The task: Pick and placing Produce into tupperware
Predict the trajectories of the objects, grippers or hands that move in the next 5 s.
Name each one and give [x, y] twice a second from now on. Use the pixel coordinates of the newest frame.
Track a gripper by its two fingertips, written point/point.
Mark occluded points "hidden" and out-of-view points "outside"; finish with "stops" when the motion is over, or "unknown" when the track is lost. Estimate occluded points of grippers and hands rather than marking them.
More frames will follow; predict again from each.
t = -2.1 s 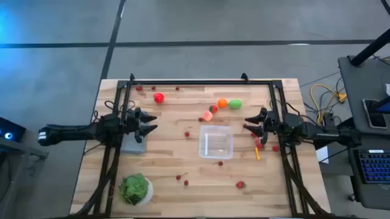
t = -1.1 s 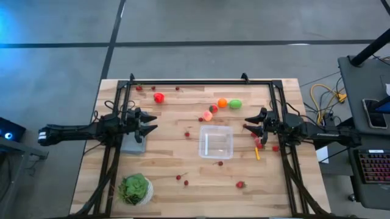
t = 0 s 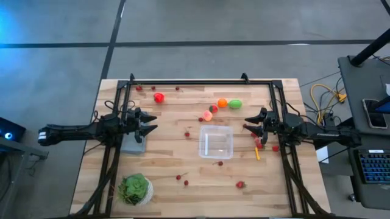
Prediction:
robot's left gripper: [158, 119]/[159, 126] [158, 119]/[159, 126] [158, 119]/[159, 126] [152, 106]/[150, 108] [153, 103]/[152, 107] [135, 96]/[144, 100] [132, 93]/[141, 94] [133, 91]/[142, 92] [133, 87]/[140, 91] [136, 90]/[143, 92] [139, 80]/[147, 82]
robot's right gripper: [244, 126]/[245, 120] [245, 120]/[247, 112] [255, 111]/[251, 109] [240, 110]/[242, 109] [244, 90]/[249, 87] [248, 91]/[254, 88] [250, 91]/[256, 89] stops

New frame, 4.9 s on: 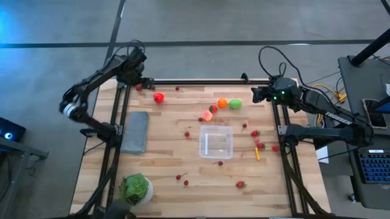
succulent in white pot: [136, 189] [136, 189] [136, 188] [136, 184] [137, 173] stops
robot's left gripper: [137, 83]/[145, 85] [137, 100]/[145, 101] [139, 100]/[147, 101] [146, 91]/[153, 93] [141, 85]/[148, 88] [133, 80]/[141, 83] [137, 86]/[145, 87] [137, 86]/[143, 87] [138, 86]/[142, 86] [138, 87]/[142, 88] [142, 84]/[145, 85]

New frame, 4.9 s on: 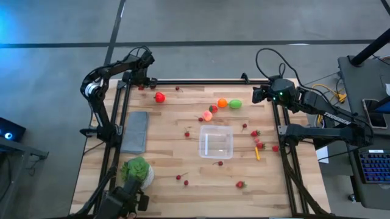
red strawberry: [141, 88] hidden hidden hidden [210, 139] [209, 141] [207, 145] stops
robot's left gripper: [140, 86]/[144, 87] [161, 88]/[164, 89] [187, 101]/[189, 104] [208, 117]/[209, 121] [212, 134]/[213, 138] [210, 132]/[212, 140] [199, 114]/[202, 124] [176, 113]/[179, 123] [167, 125]/[167, 133] [162, 127]/[162, 135] [163, 127]/[163, 135]
robot's right gripper: [253, 88]/[260, 86] [253, 88]/[260, 86] [250, 92]/[256, 90] [247, 101]/[252, 98] [250, 105]/[256, 102] [250, 105]/[255, 101] [247, 112]/[251, 108] [252, 120]/[257, 117] [247, 124]/[253, 121] [243, 127]/[249, 124] [242, 128]/[247, 125]

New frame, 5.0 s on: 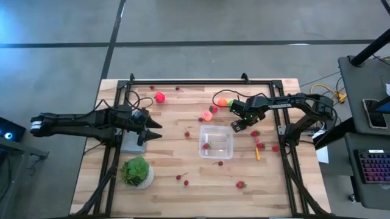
robot's left gripper: [163, 127]/[163, 135] [163, 128]/[164, 136] [163, 128]/[164, 136] [163, 128]/[162, 137] [163, 128]/[162, 137] [163, 128]/[163, 137] [163, 129]/[163, 137] [170, 127]/[169, 133] [178, 125]/[176, 130] [177, 124]/[175, 131] [163, 102]/[168, 108]
robot's right gripper: [242, 128]/[247, 125] [242, 128]/[245, 126] [228, 132]/[230, 130] [220, 140]/[223, 137] [238, 133]/[243, 126] [260, 143]/[267, 138] [273, 152]/[277, 145] [258, 157]/[263, 151] [264, 162]/[268, 155] [259, 149]/[261, 141] [259, 145]/[262, 137]

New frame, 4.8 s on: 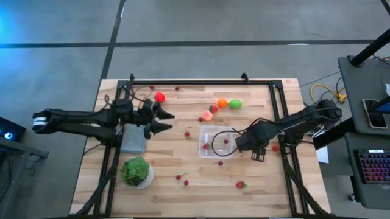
robot's left gripper: [175, 115]/[173, 123] [144, 93]/[153, 94] [146, 87]/[155, 87] [147, 87]/[155, 87] [148, 88]/[155, 88] [147, 87]/[153, 86] [149, 90]/[155, 90] [149, 87]/[154, 86] [150, 88]/[153, 87] [158, 84]/[160, 84] [187, 96]/[188, 98]
robot's right gripper: [260, 147]/[262, 139] [258, 142]/[261, 134] [257, 139]/[261, 132] [255, 139]/[259, 132] [254, 139]/[258, 131] [252, 138]/[256, 130] [252, 138]/[257, 131] [252, 138]/[256, 131] [252, 138]/[256, 131] [251, 138]/[256, 131] [245, 131]/[252, 126]

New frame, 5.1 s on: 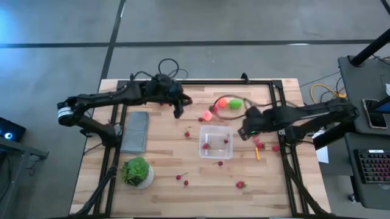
robot's left gripper: [192, 100]/[193, 102] [207, 132]/[207, 135] [213, 134]/[215, 140] [194, 124]/[197, 133] [180, 122]/[182, 131] [175, 124]/[177, 132] [176, 123]/[179, 132] [177, 123]/[179, 132] [173, 111]/[177, 120] [170, 105]/[175, 114] [172, 104]/[177, 113]
robot's right gripper: [244, 126]/[251, 122] [254, 117]/[260, 113] [251, 123]/[257, 118] [260, 133]/[266, 127] [273, 150]/[277, 143] [273, 153]/[274, 145] [278, 155]/[281, 147] [263, 152]/[270, 148] [263, 147]/[271, 149] [271, 155]/[280, 155] [279, 164]/[283, 156]

